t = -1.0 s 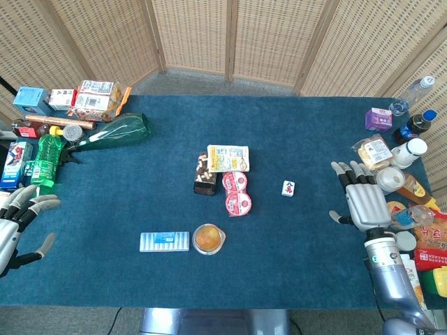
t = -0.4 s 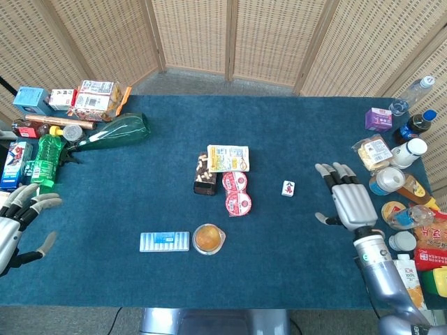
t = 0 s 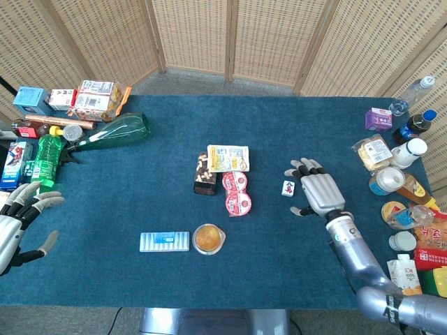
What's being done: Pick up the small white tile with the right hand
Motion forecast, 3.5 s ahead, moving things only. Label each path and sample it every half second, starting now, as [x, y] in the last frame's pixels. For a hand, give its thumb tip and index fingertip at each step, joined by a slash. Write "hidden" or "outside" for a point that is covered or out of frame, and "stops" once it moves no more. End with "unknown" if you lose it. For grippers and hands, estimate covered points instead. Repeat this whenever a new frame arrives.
small white mahjong tile: [288, 188] [288, 188] [288, 188] [288, 188] [288, 188] [288, 188] [289, 185] [290, 171]
left robot hand: [57, 232]/[64, 200] [54, 232]/[61, 198] [57, 230]/[64, 197] [57, 230]/[64, 198] [55, 230]/[61, 198] [48, 232]/[54, 198] [47, 230]/[52, 198] [52, 234]/[57, 200]
right robot hand: [291, 209]/[286, 174] [284, 200]/[279, 170] [293, 199]/[291, 170] [296, 199]/[295, 171] [291, 200]/[291, 174] [290, 198]/[292, 181] [291, 195]/[294, 179] [291, 182]/[295, 165]

